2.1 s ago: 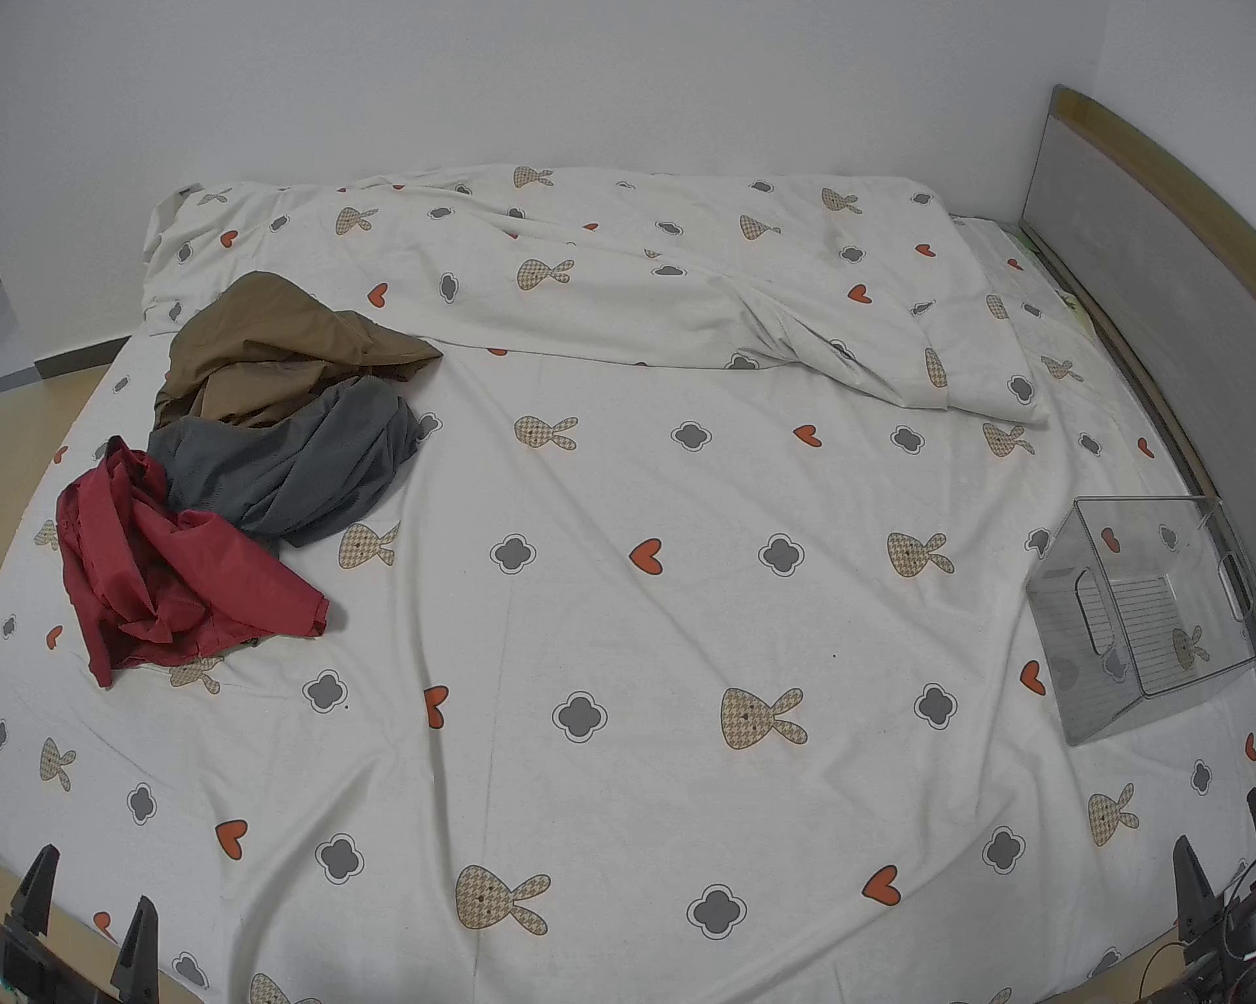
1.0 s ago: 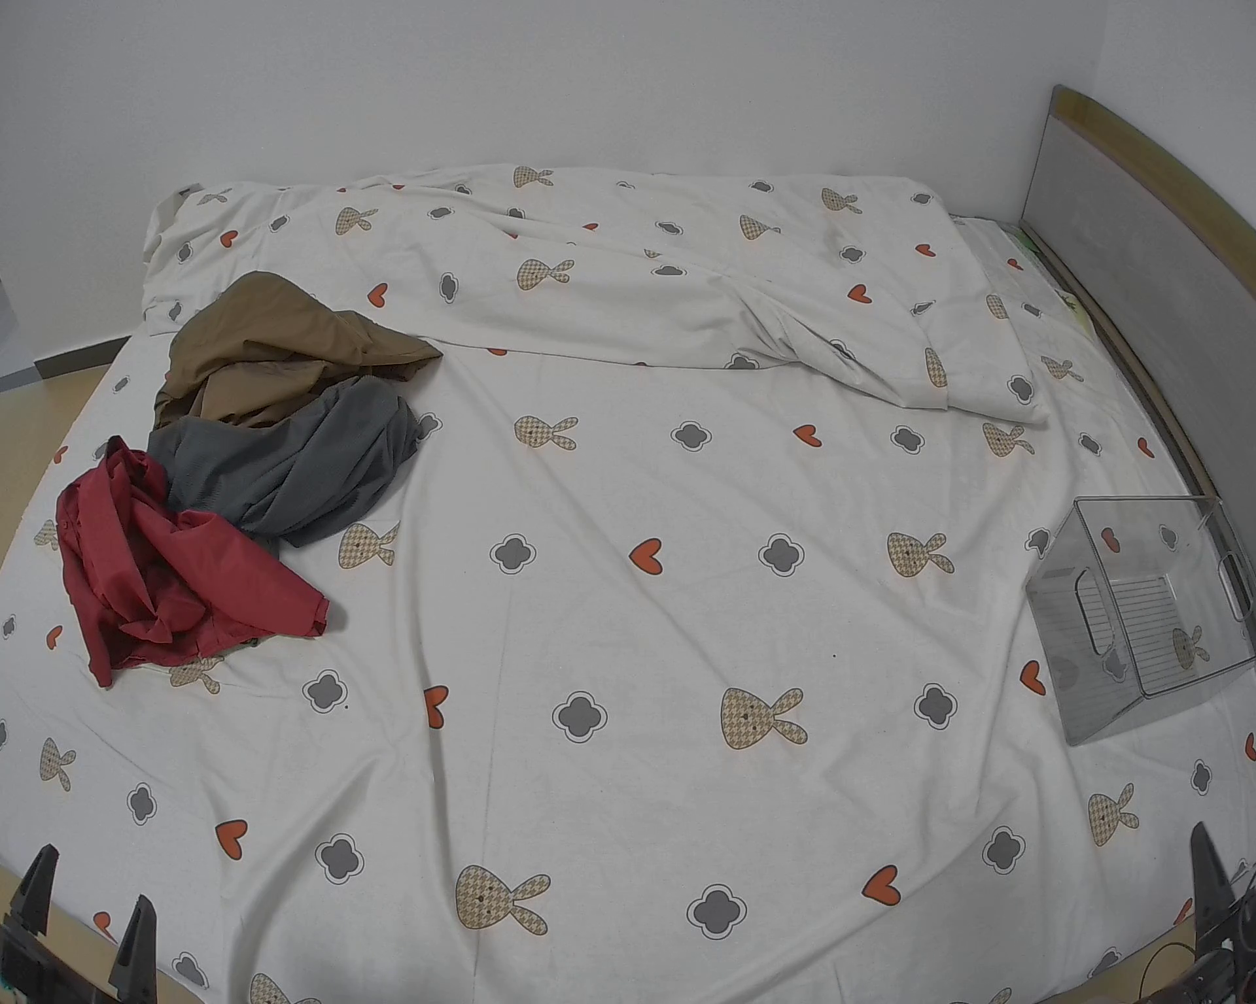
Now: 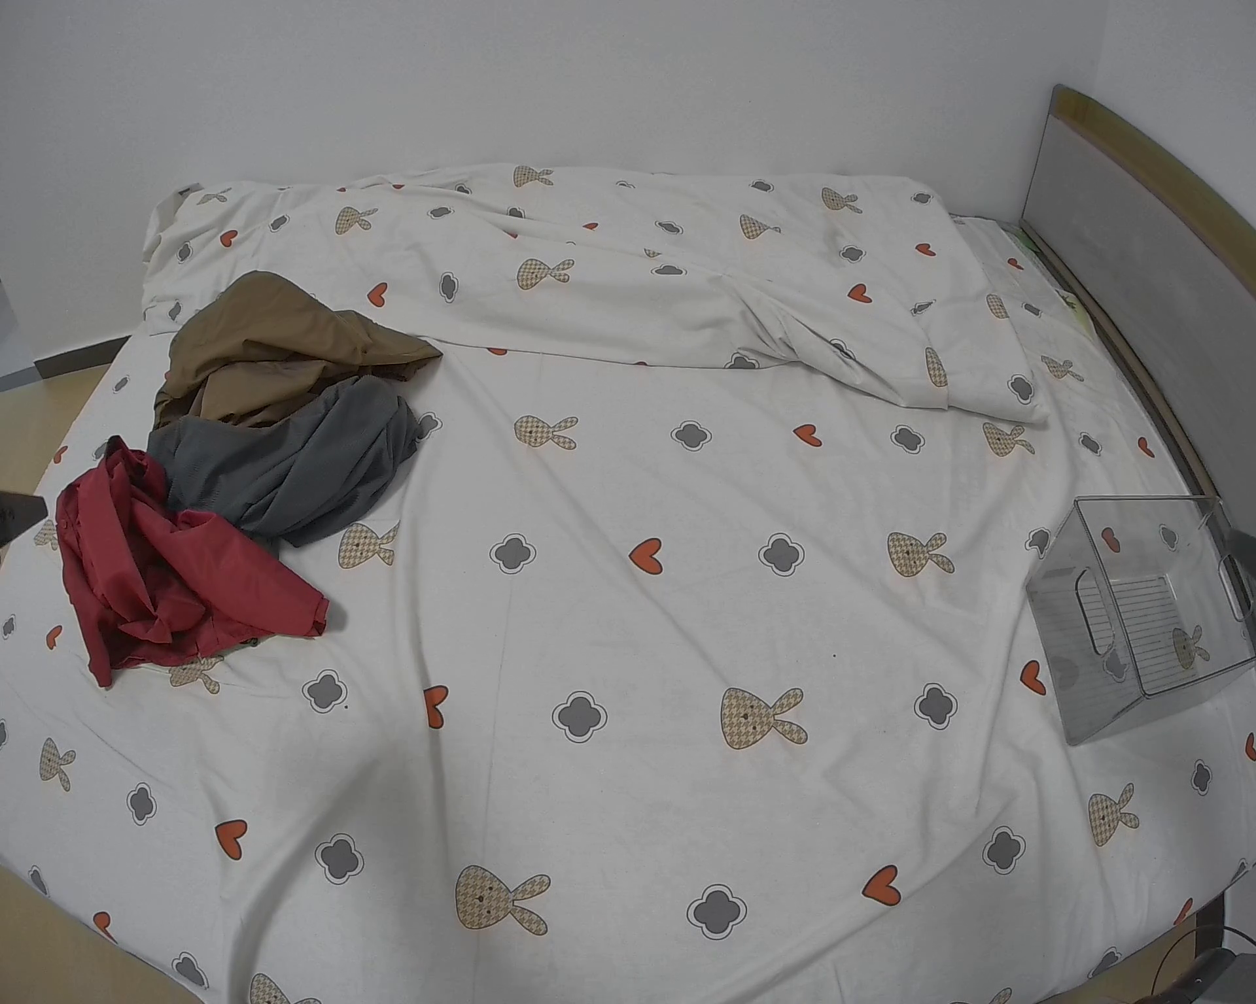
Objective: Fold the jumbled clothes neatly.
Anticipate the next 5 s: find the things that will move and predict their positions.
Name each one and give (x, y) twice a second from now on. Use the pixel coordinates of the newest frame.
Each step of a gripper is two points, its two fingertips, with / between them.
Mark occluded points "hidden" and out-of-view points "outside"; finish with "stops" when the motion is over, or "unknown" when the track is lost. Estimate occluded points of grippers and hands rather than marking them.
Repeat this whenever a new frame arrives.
red button-up shirt: (171, 571) (172, 570) (174, 569) (173, 566) (169, 562) (221, 498) (366, 455) (483, 547) (538, 592) (593, 637) (594, 672)
robot's left gripper: outside/(48, 499) (21, 571)/(77, 522) (66, 573)/(110, 525) (82, 570)/(122, 523) (110, 536)/(112, 534) (117, 379)/(119, 376) (261, 165)/(265, 159) (471, 300)/(477, 295) (577, 400)/(584, 397) (544, 481)/(551, 480) (499, 513)/(650, 489)
robot's right gripper: (1240, 529)/outside (1155, 554)/(1203, 570) (1126, 576)/(1178, 591) (1120, 581)/(1172, 595) (1123, 580)/(1174, 594) (1109, 584)/(1161, 595) (1040, 634)/(1098, 638) (954, 654)/(1025, 651) (941, 662)/(1015, 658) (904, 666)/(982, 666) (879, 679)/(961, 677)

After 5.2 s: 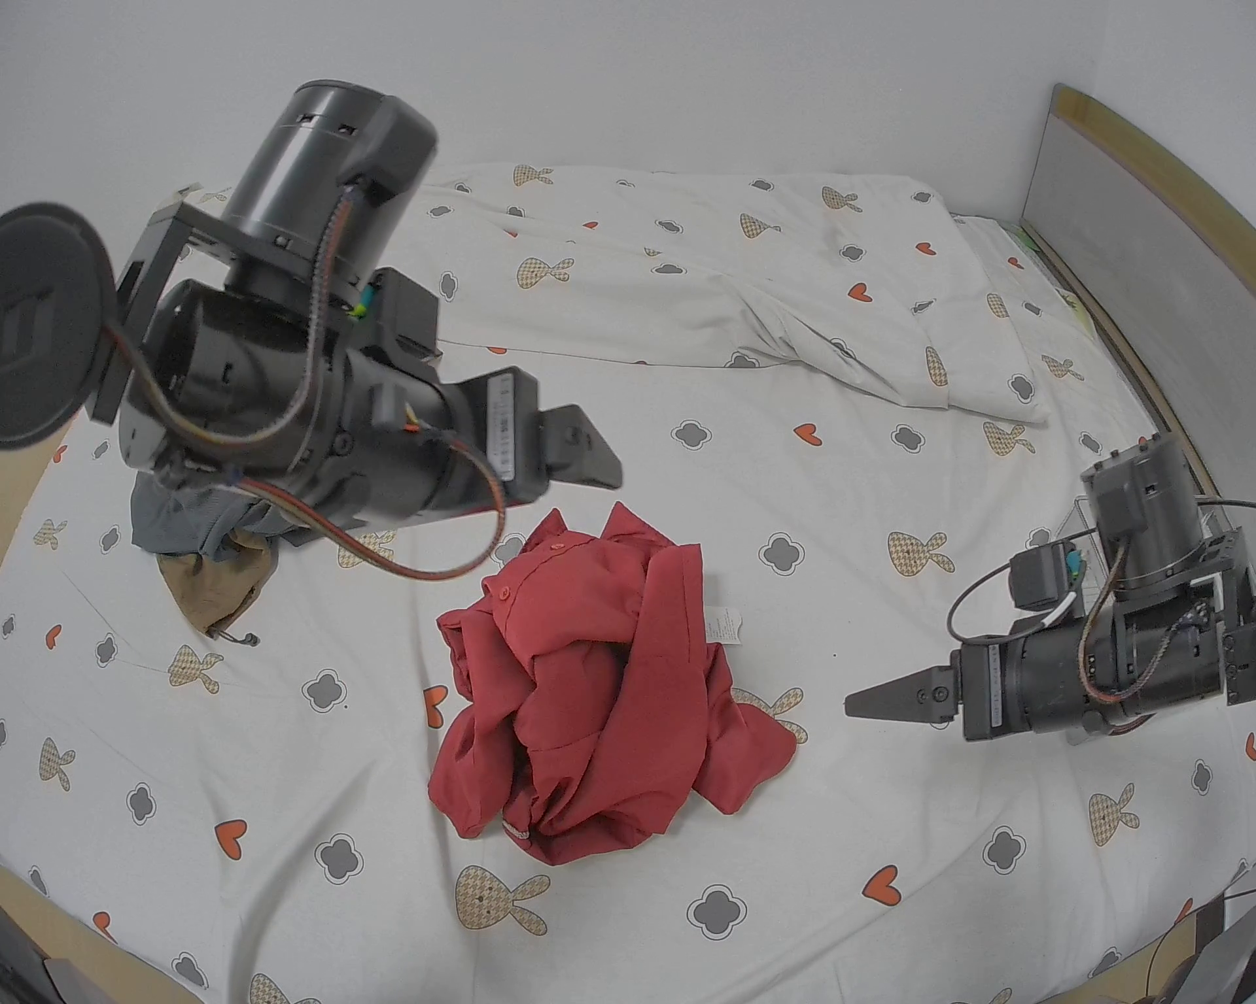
red button-up shirt: (595, 686) (595, 686) (595, 686) (597, 685) (678, 653) (730, 633) (729, 636) (728, 639) (734, 638) (742, 637) (793, 631)
robot's left gripper: (460, 499)/(612, 468) (239, 480)/(358, 424) (124, 506)/(213, 433) (99, 518)/(177, 441) (98, 521)/(176, 446) (101, 528)/(180, 455) (110, 538)/(190, 468) (116, 545)/(198, 477) (118, 550)/(201, 483) (123, 550)/(206, 484) (126, 553)/(210, 487)
robot's right gripper: (852, 695)/(938, 690) (743, 716)/(834, 710) (703, 744)/(793, 736) (746, 742)/(751, 742) (902, 534)/(906, 536) (980, 448)/(984, 451) (953, 473)/(1022, 510) (829, 637)/(913, 647) (799, 647)/(865, 651) (922, 564)/(927, 565) (1029, 448)/(1033, 451)

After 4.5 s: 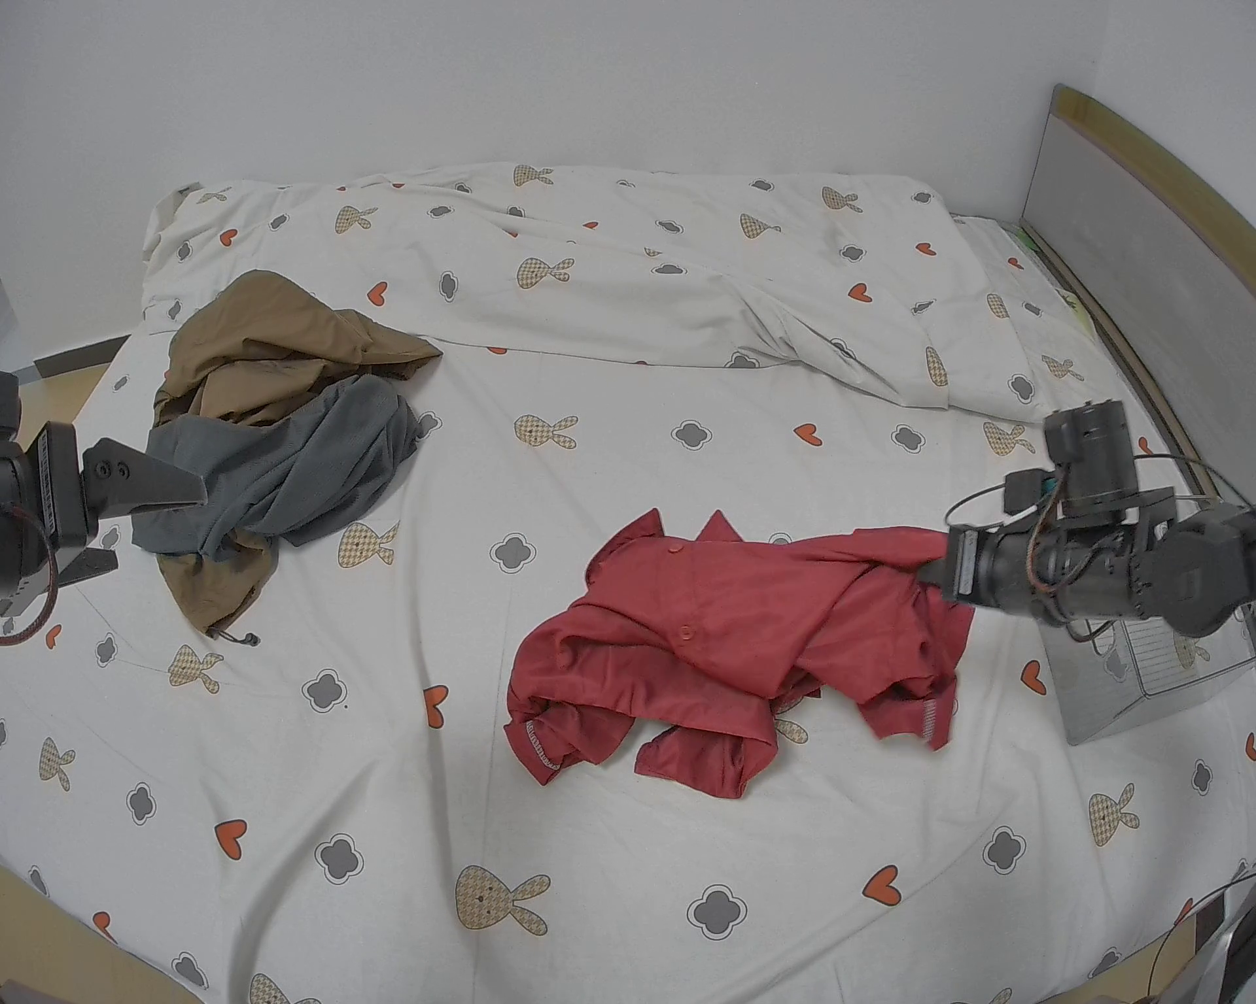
red button-up shirt: (742, 637) (793, 631) (831, 628) (819, 652) (816, 657) (816, 657) (813, 659) (797, 649) (679, 612) (581, 590) (578, 601)
robot's left gripper: (123, 550)/(206, 484) (126, 553)/(210, 487) (152, 562)/(242, 502) (311, 489)/(423, 448) (565, 496)/(660, 457) (643, 623)/(730, 608) (690, 727)/(761, 722) (685, 696)/(690, 696) (541, 552)/(546, 551) (436, 482)/(440, 480) (348, 470)/(441, 441)
robot's right gripper: (922, 564)/(927, 565) (1029, 448)/(1033, 451) (1052, 437)/(1056, 440) (1013, 590)/(1089, 604) (1014, 661)/(1086, 661) (1017, 669)/(1087, 662) (1037, 689)/(1103, 676) (1034, 697)/(1101, 682) (1009, 686)/(1078, 673) (939, 677)/(1015, 670) (848, 707)/(933, 693)

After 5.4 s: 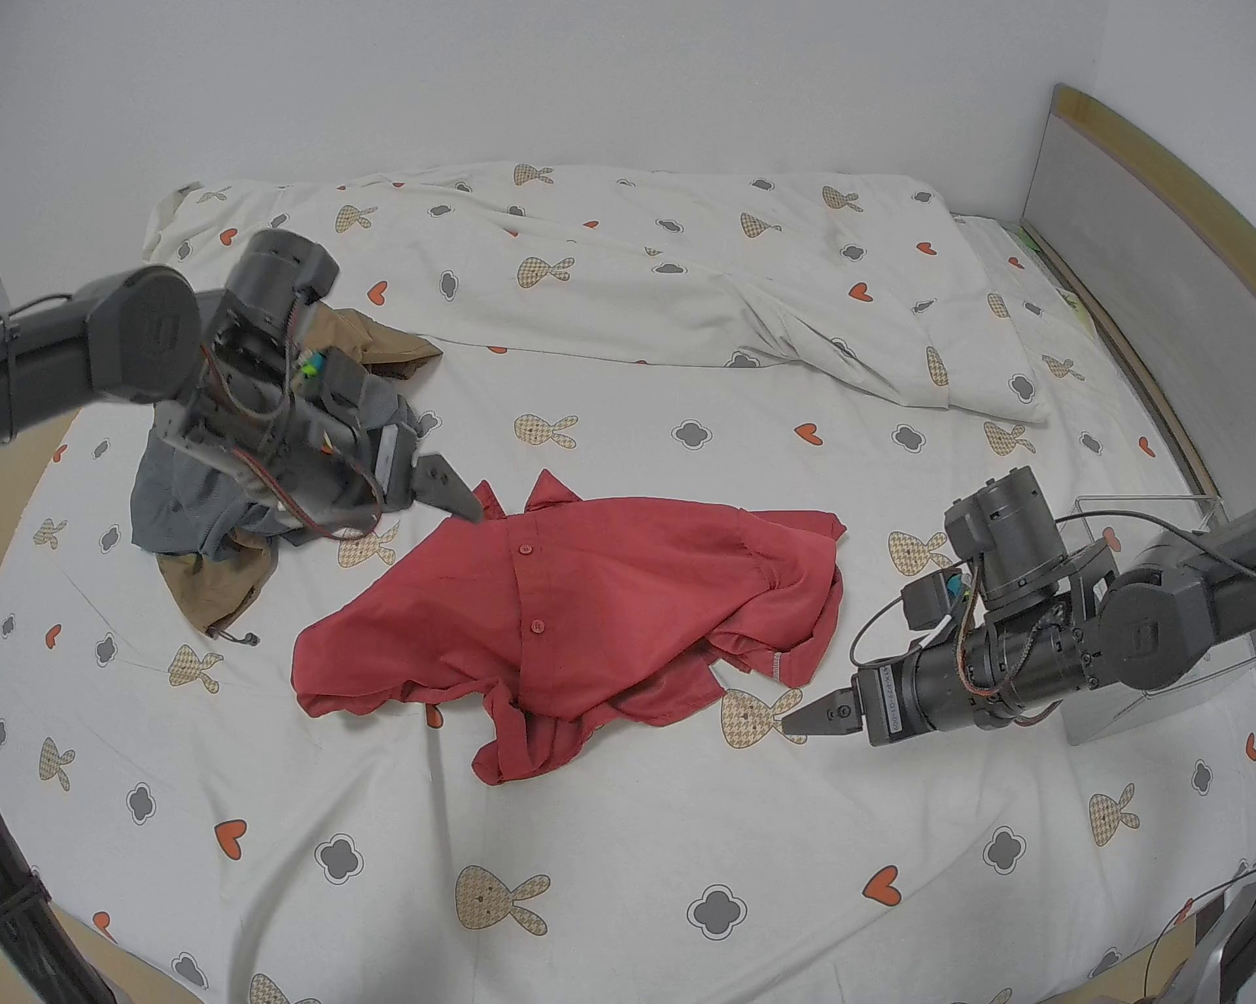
robot's left gripper: (384, 521)/(483, 510) (496, 698)/(546, 700) (515, 744)/(521, 745) (480, 732)/(586, 739) (544, 729)/(548, 730) (539, 622)/(545, 622) (537, 464)/(544, 462) (572, 485)/(579, 482) (577, 488)/(584, 486) (580, 481)/(587, 478) (598, 515)/(605, 513)
robot's right gripper: (787, 714)/(877, 697) (778, 725)/(870, 708) (800, 727)/(890, 711) (806, 731)/(895, 715) (812, 733)/(902, 718) (803, 729)/(892, 712) (740, 716)/(829, 737) (653, 680)/(738, 747) (718, 741)/(827, 714) (680, 716)/(790, 634) (684, 677)/(775, 620)

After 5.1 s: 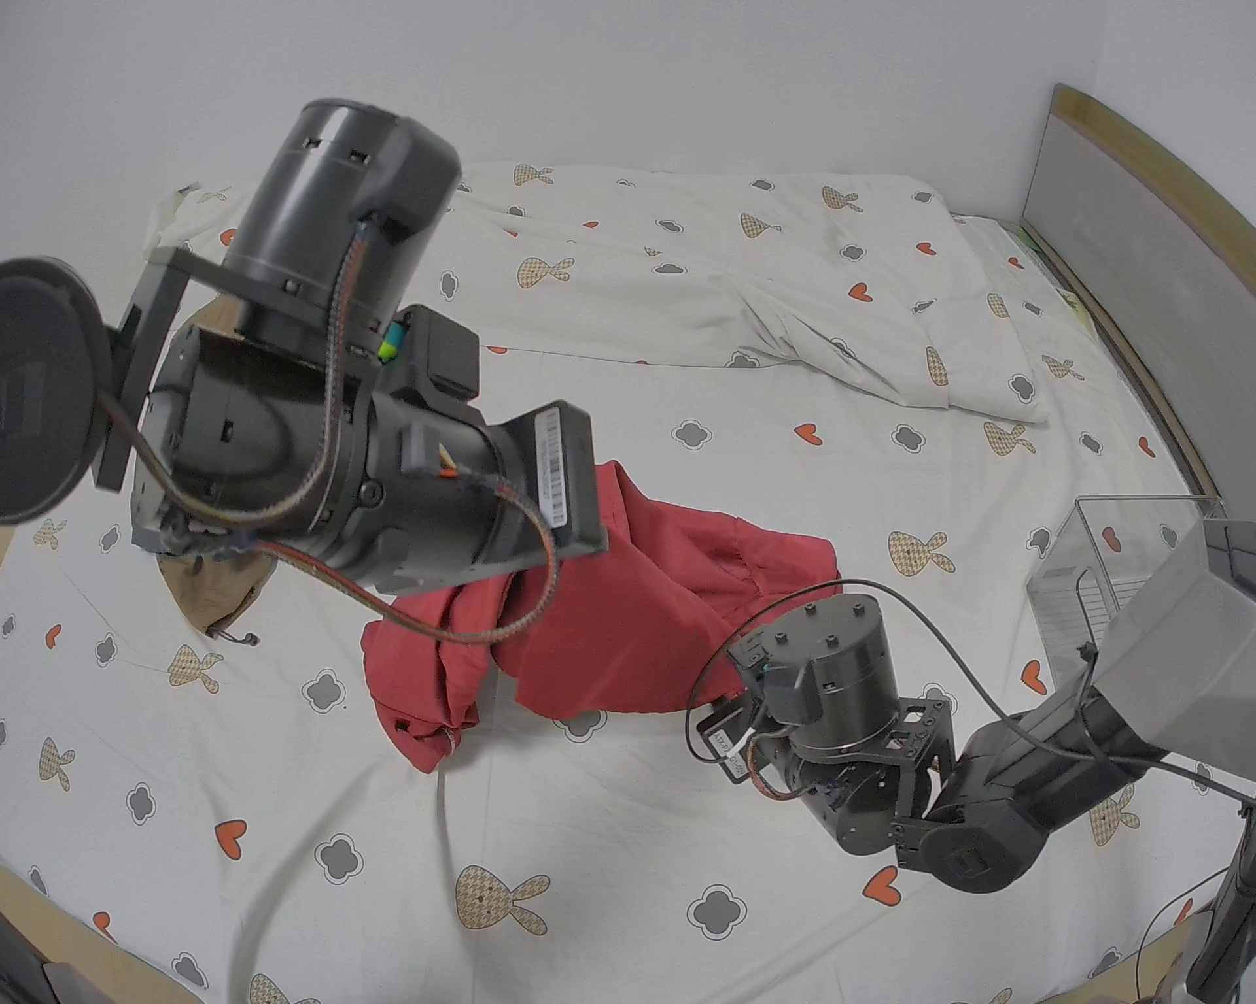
red button-up shirt: (593, 602) (609, 624) (650, 651) (694, 650) (719, 646) (713, 649) (709, 653) (709, 653) (709, 653) (701, 651) (692, 652)
robot's left gripper: (599, 534)/(606, 532) (604, 585)/(611, 584) (612, 692)/(776, 690) (534, 657)/(697, 643) (432, 599)/(558, 567) (410, 571)/(521, 539) (414, 553)/(501, 521) (427, 557)/(494, 536) (439, 592)/(502, 575) (474, 580)/(477, 579) (449, 532)/(453, 531)
robot's right gripper: (713, 669)/(765, 636) (798, 661)/(804, 657) (910, 618)/(916, 615) (1040, 629)/(1045, 626) (1117, 620)/(1121, 618) (1070, 643)/(1107, 622) (1081, 650)/(1159, 610) (1080, 643)/(1158, 606) (1079, 640)/(1157, 603) (1071, 644)/(1150, 604) (1049, 659)/(1127, 624)

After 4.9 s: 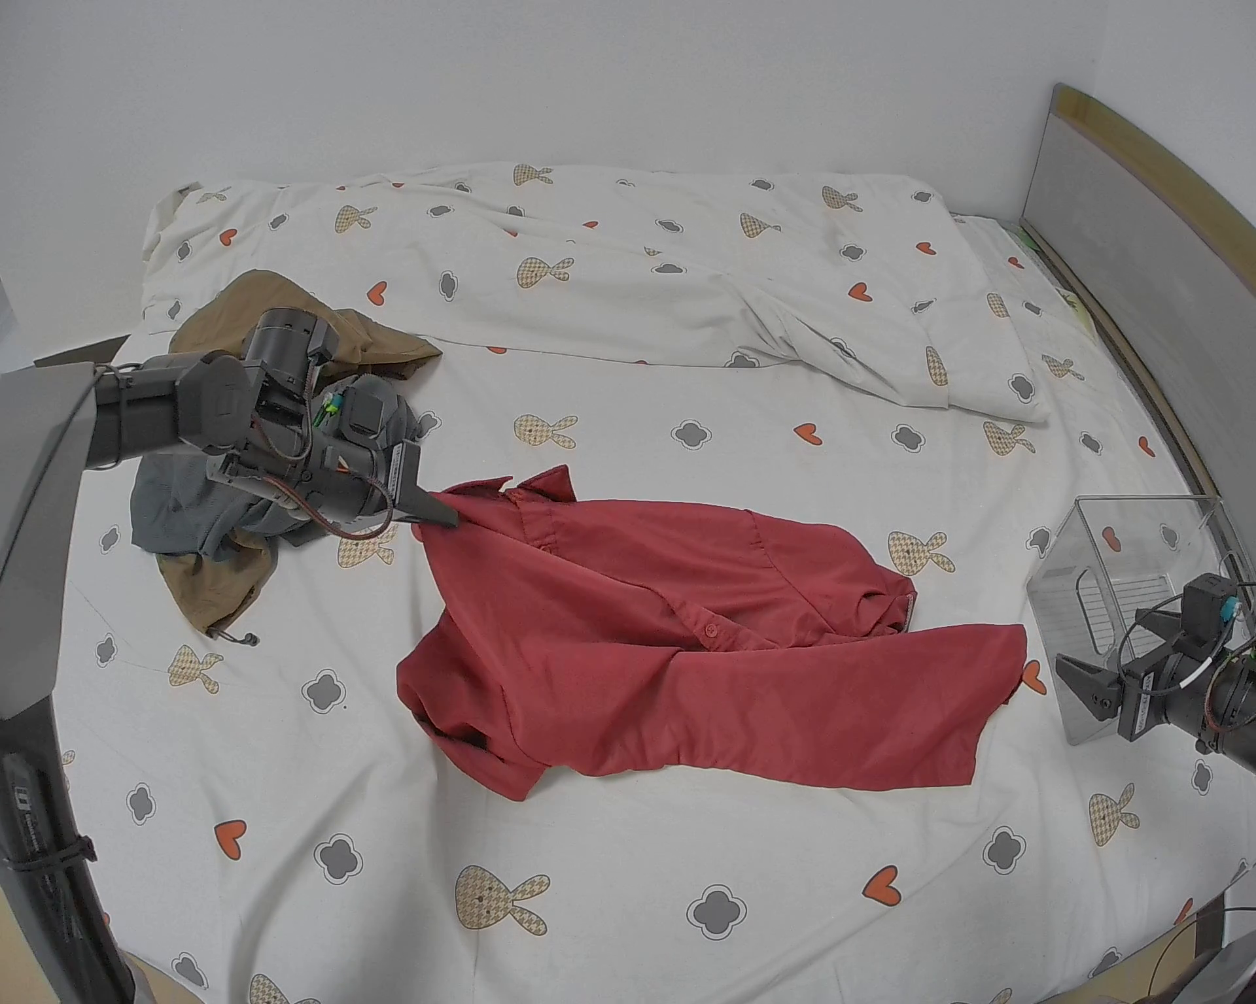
red button-up shirt: (693, 649) (687, 665) (662, 680) (624, 690) (620, 692) (620, 692) (620, 692) (620, 692) (622, 692) (639, 686) (673, 667)
robot's left gripper: (458, 516)/(461, 515) (420, 585)/(424, 585) (371, 607)/(375, 606) (314, 617)/(318, 615) (306, 622)/(311, 620) (307, 624)/(311, 623) (308, 628)/(312, 627) (310, 631)/(314, 630) (312, 635)/(317, 633) (313, 634)/(317, 633) (330, 669)/(334, 668)
robot's right gripper: (1062, 651)/(1141, 611) (918, 755)/(1001, 743) (873, 786)/(971, 750) (859, 747)/(942, 730) (885, 762)/(955, 750) (879, 696)/(943, 694) (872, 673)/(934, 678) (868, 691)/(927, 699) (866, 704)/(892, 709) (988, 669)/(990, 670) (1079, 635)/(1080, 638)

